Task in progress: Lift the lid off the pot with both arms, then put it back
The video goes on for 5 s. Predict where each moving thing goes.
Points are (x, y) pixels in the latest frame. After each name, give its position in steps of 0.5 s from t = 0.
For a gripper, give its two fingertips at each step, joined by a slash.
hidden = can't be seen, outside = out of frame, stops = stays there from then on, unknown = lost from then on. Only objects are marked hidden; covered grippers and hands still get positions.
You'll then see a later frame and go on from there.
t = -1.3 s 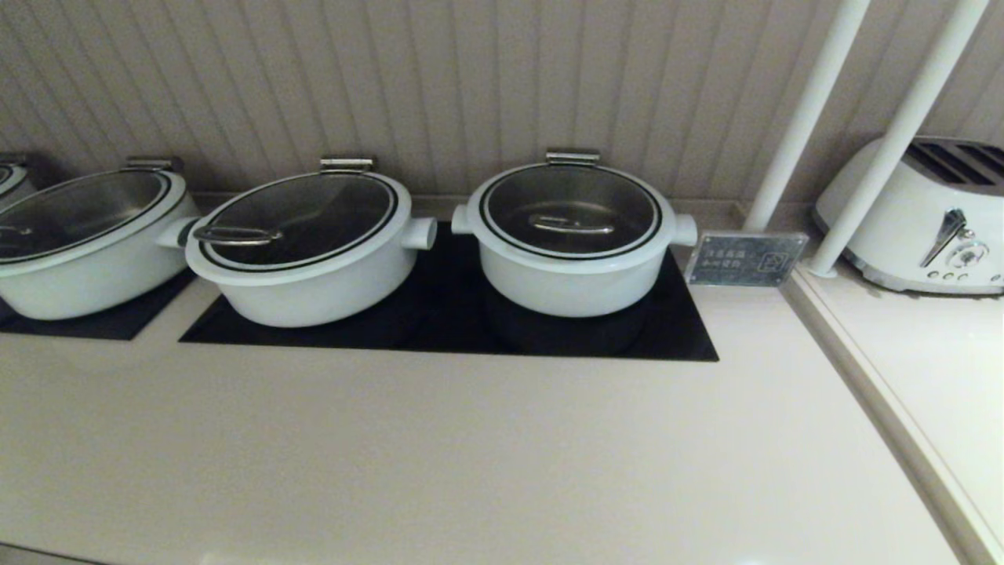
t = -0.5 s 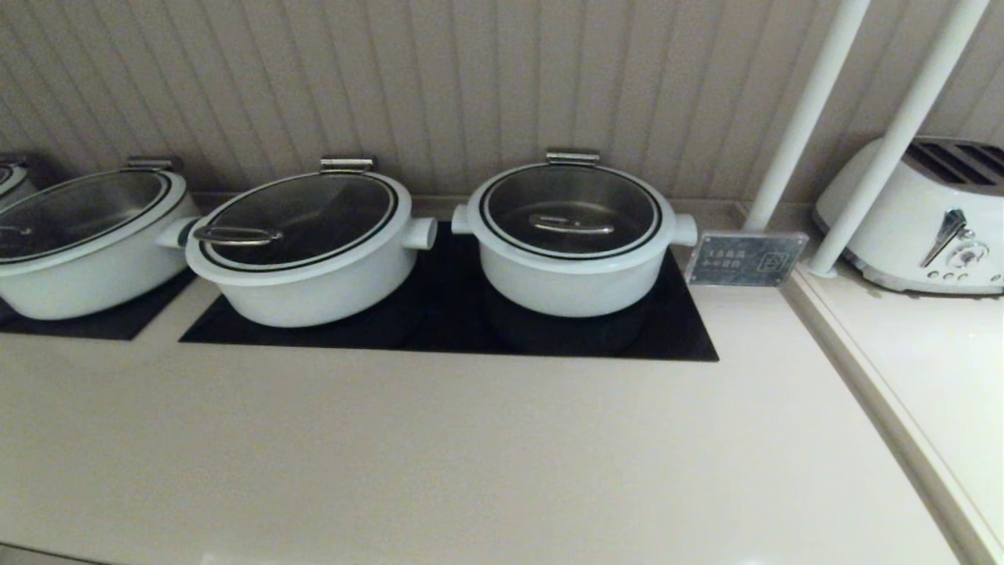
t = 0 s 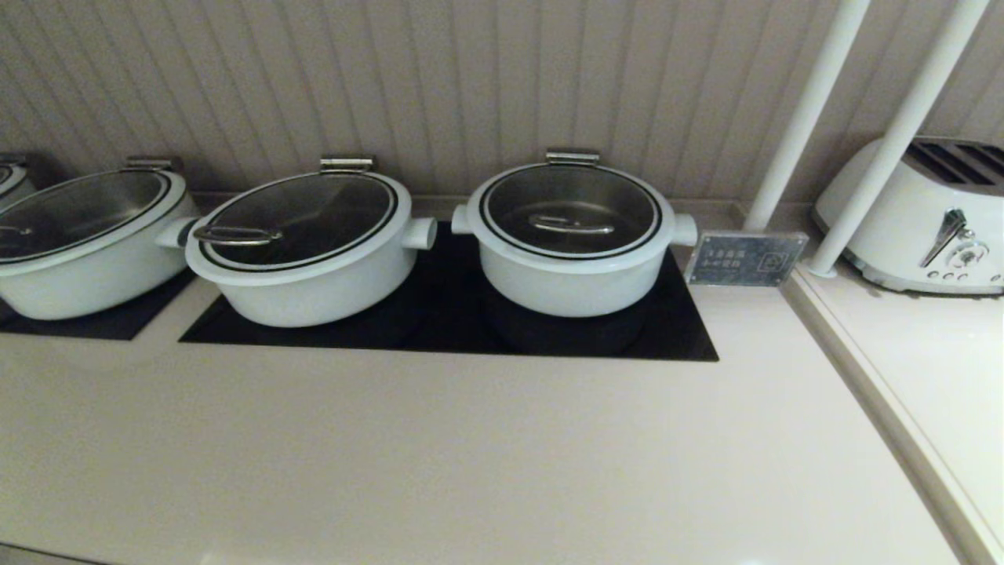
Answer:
robot's right gripper: outside (896, 322)/(897, 319) (688, 300)/(689, 298) (619, 277)/(621, 275) (596, 264)/(598, 263) (579, 257)/(581, 256) (570, 246)/(572, 246) (568, 230)/(570, 229) (572, 212)/(574, 212) (576, 206)/(578, 205) (576, 202)/(578, 201)

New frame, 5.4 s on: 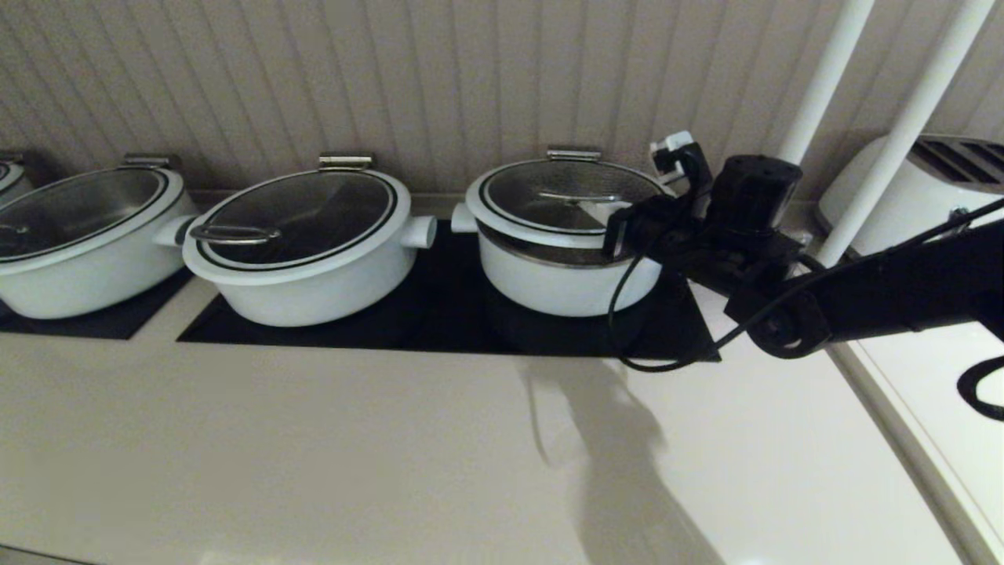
robot's left gripper: outside (68, 404)/(72, 406) (269, 269)/(272, 271) (408, 280)/(410, 282) (492, 307)/(494, 308) (520, 299)/(522, 300) (528, 257)/(530, 258) (515, 244)/(518, 245) (514, 233)/(516, 233) (514, 218)/(517, 218) (509, 207)/(511, 207)
robot's right gripper: (577, 198)/(579, 197) (576, 194)/(579, 193) (576, 190)/(578, 189) (576, 187)/(578, 187) (576, 187)/(578, 186) (576, 186)/(578, 186) (577, 185)/(579, 184) (577, 184)/(579, 183) stops

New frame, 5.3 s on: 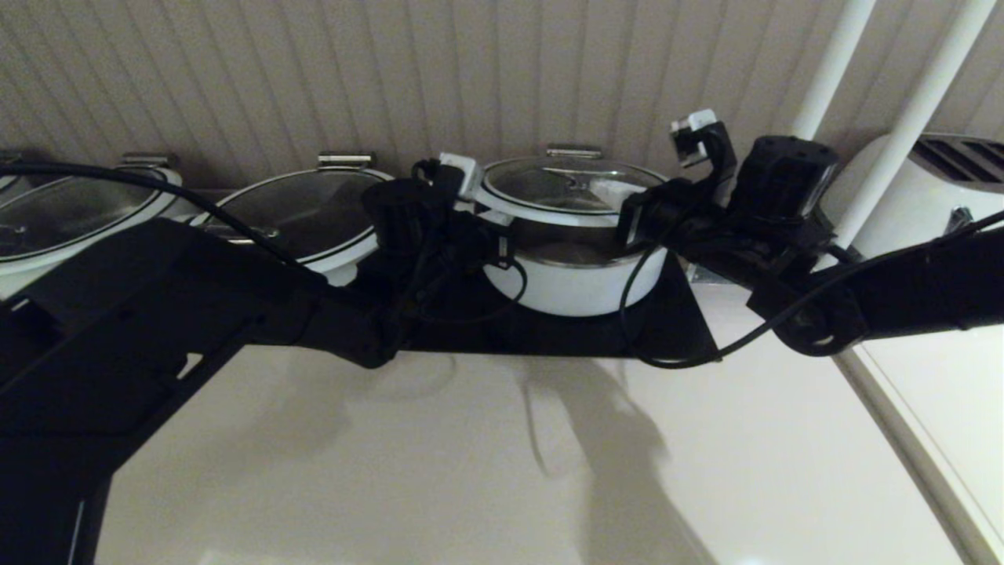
robot's left gripper: (510, 205)/(512, 206) (511, 206)/(513, 207) (511, 208)/(513, 208) (513, 203)/(515, 203) (513, 204)/(515, 204) (508, 203)/(510, 204) (505, 202)/(507, 203) (505, 203)/(508, 204) (505, 204)/(507, 204) (505, 204)/(506, 205) (498, 225)/(500, 225)
robot's right gripper: (585, 184)/(587, 183) (598, 183)/(601, 182) (619, 214)/(621, 213) (625, 256)/(627, 255) (607, 263)/(609, 262) (594, 256)/(596, 255) (601, 242)/(603, 241) (602, 230)/(604, 229) (598, 222)/(600, 222) (600, 208)/(602, 207) (604, 199)/(606, 199)

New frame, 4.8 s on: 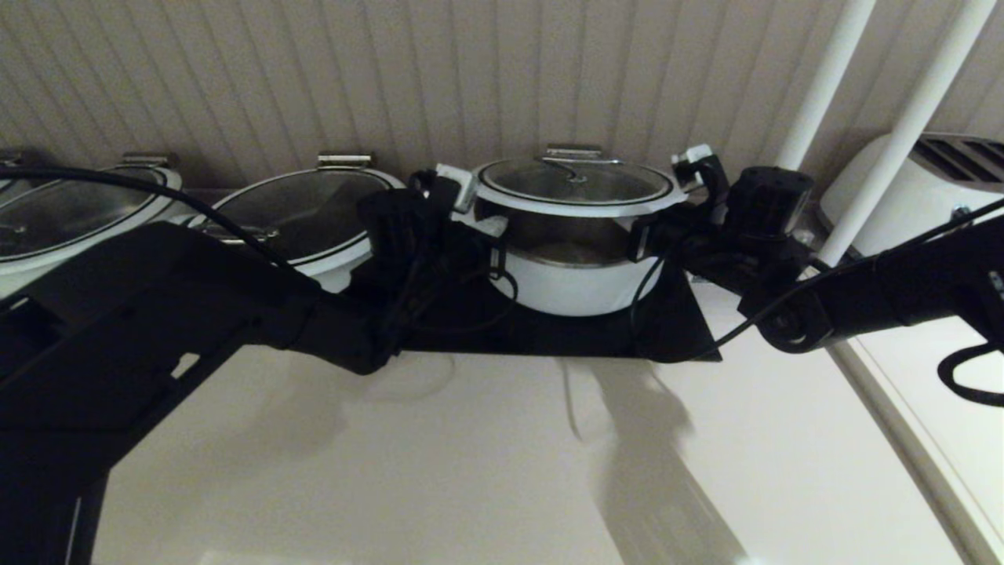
glass lid with white rim: (576, 185) (576, 175) (578, 163) (580, 149) (581, 137) (583, 128) (584, 121) (585, 115) (586, 104) (588, 95) (590, 87)
robot's left gripper: (501, 218)/(503, 219) (493, 227)/(495, 228) (478, 239)/(480, 240) (432, 260)/(435, 261) (403, 265)/(405, 266) (392, 271)/(395, 272) (387, 277)/(390, 278) (386, 281)/(388, 282) (385, 284)/(387, 284) (380, 290)/(383, 291) (376, 287)/(379, 288)
robot's right gripper: (603, 205)/(605, 204) (605, 191)/(607, 190) (606, 172)/(608, 171) (615, 155)/(617, 155) (618, 138)/(620, 137) (615, 118)/(617, 117) (618, 107)/(620, 106) (627, 107)/(629, 106) (640, 97)/(642, 96) (660, 84)/(662, 83) (667, 70)/(669, 70)

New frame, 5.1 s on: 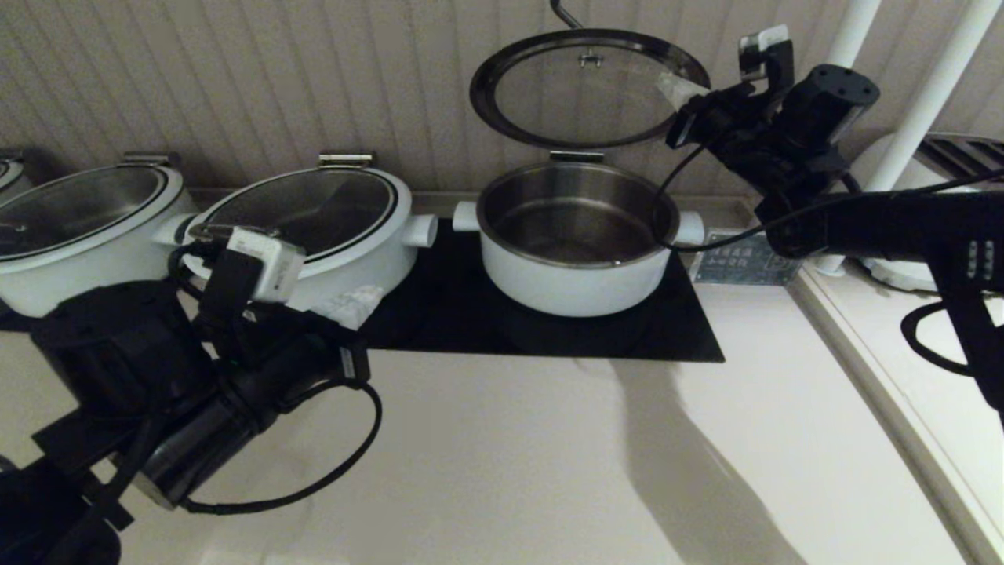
robot's left gripper: (373, 290)/(376, 291) (357, 293)/(360, 293) (349, 296)/(352, 297) stops
robot's right gripper: (669, 66)/(671, 65) (675, 51)/(678, 51) (676, 49)/(678, 48) (675, 52)/(677, 52) (672, 63)/(674, 62) (670, 78)/(673, 77) (666, 95)/(669, 94) (665, 113)/(668, 113) (682, 107)/(684, 107) (706, 65)/(709, 64) outside

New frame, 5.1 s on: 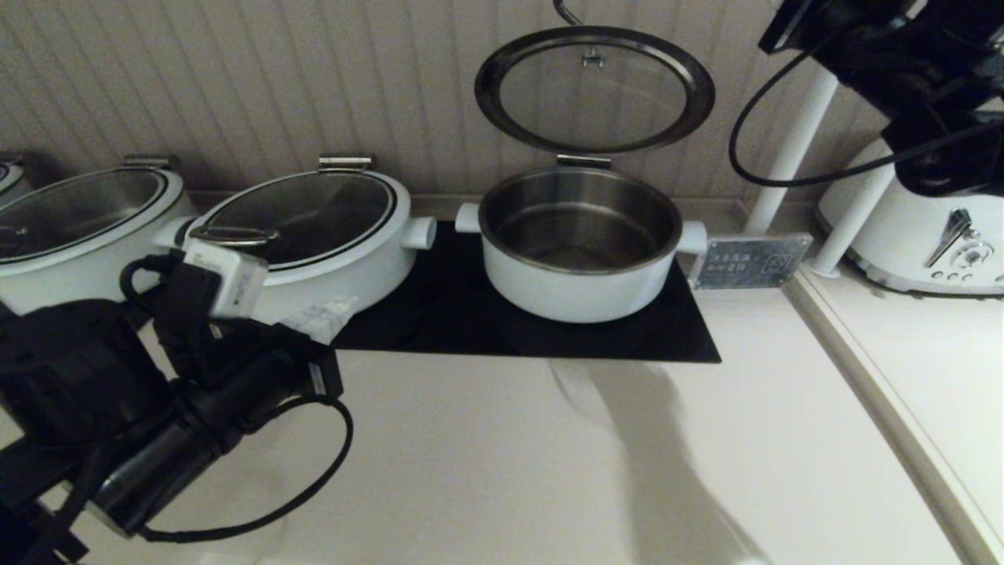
glass lid with white rim: (596, 88) (596, 88) (595, 89) (595, 90) (595, 91) (594, 98) (592, 112) (589, 126) (587, 139) (585, 156) (583, 173)
robot's left gripper: (348, 299)/(351, 300) (346, 300)/(349, 300) (345, 301)/(348, 302) (343, 306)/(346, 306) (343, 306)/(346, 306) (342, 310)/(345, 310) (341, 315)/(343, 315) (341, 316)/(344, 316) (340, 318)/(343, 318) (338, 324)/(340, 325) (335, 326)/(338, 327)
robot's right gripper: outside (708, 25)/(711, 24) (695, 45)/(698, 45) (691, 51)/(694, 50) (686, 46)/(688, 45) (683, 52)/(685, 51) (675, 74)/(677, 73) (672, 95)/(674, 94) (665, 121)/(667, 120) (660, 147)/(662, 146) (656, 173)/(658, 172)

